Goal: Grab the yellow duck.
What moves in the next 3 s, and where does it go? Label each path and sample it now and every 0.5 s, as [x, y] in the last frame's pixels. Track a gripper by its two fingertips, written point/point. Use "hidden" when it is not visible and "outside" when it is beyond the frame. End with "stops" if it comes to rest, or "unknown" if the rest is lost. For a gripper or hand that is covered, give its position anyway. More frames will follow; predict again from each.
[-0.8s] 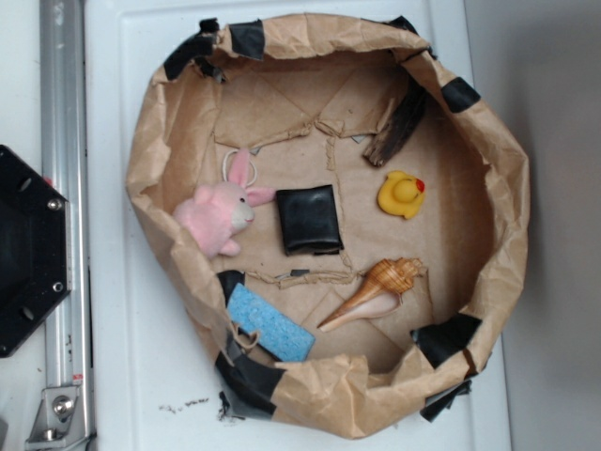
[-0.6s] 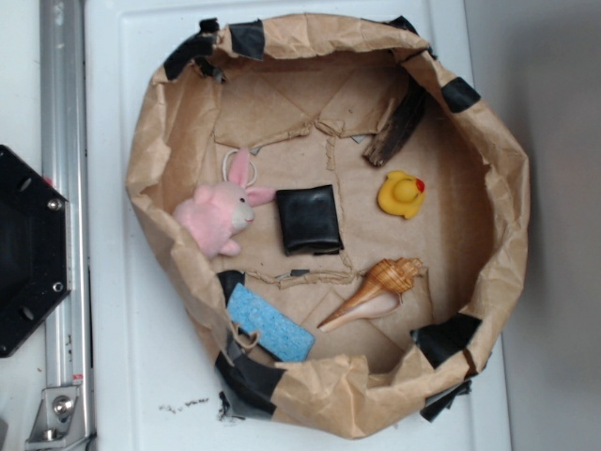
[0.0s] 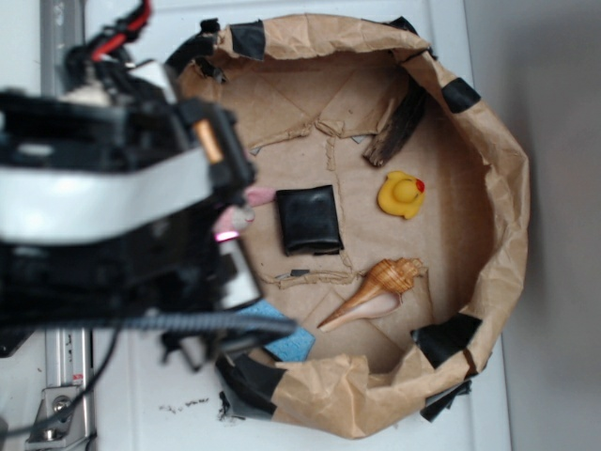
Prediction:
yellow rubber duck: [401, 195] [401, 195] hidden hidden hidden [358, 202] hidden
brown spiral seashell: [377, 292] [377, 292] [377, 292] [376, 293] [369, 299] [369, 299] [382, 309]
black robot gripper: [161, 86]/[240, 280] [368, 112]/[411, 218] [400, 138]/[407, 230] [407, 153]/[398, 241] [390, 155]/[380, 254] [390, 161]/[372, 252] [377, 186]/[357, 278]

